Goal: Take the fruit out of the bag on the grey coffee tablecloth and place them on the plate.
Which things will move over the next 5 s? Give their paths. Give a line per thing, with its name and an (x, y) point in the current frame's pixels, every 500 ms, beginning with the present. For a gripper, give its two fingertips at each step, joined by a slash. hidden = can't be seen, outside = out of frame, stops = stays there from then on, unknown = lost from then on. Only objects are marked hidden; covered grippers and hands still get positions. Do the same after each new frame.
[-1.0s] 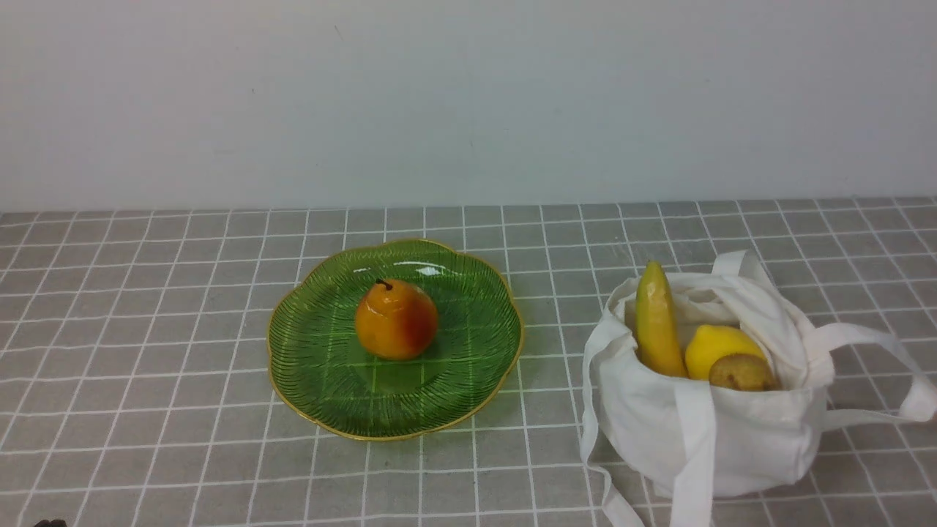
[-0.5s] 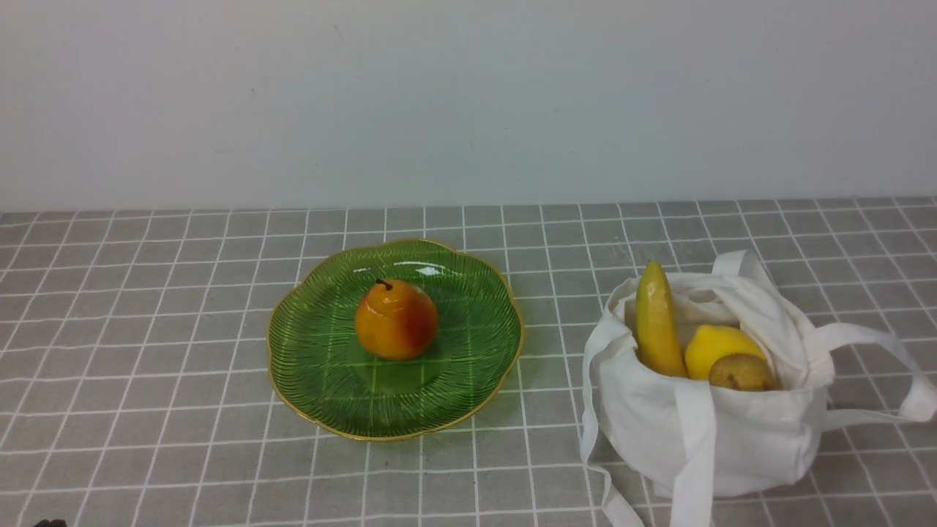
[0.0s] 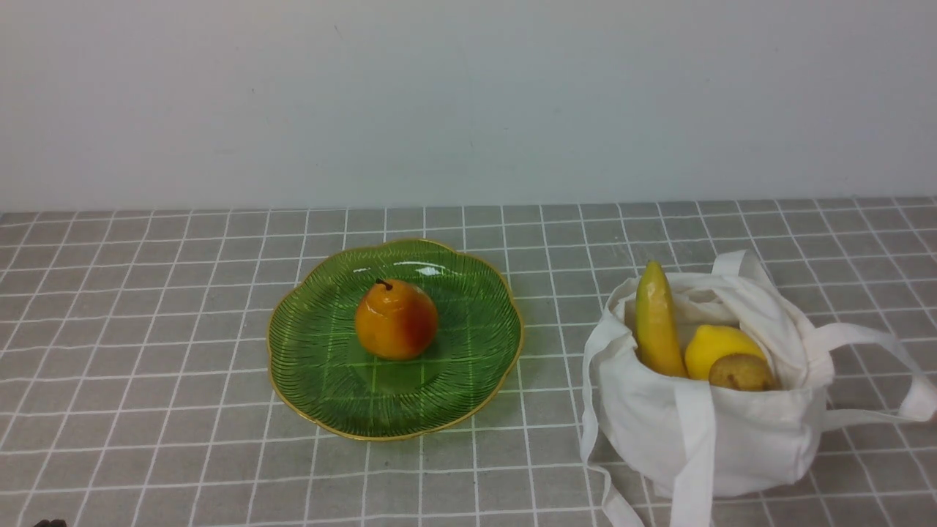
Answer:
brown kiwi: (742, 382) (742, 382) (742, 382) (743, 382) (744, 382) (745, 382) (739, 341) (618, 219) (459, 336) (436, 374) (433, 380)
robot's right gripper: outside outside outside (833, 288)/(834, 288) (748, 324)/(776, 317) (707, 373)/(771, 359) (728, 325)/(771, 314) (556, 176)/(597, 168) (443, 318)/(478, 304) (427, 332)/(489, 308) (710, 29)/(713, 28)

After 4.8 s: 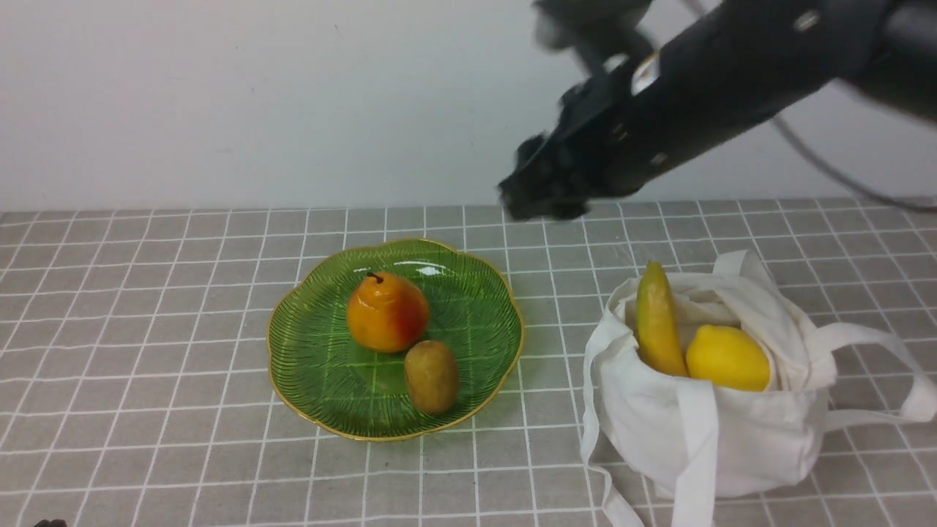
robot's right gripper: (507, 208)/(538, 192) outside outside outside outside outside outside outside stops

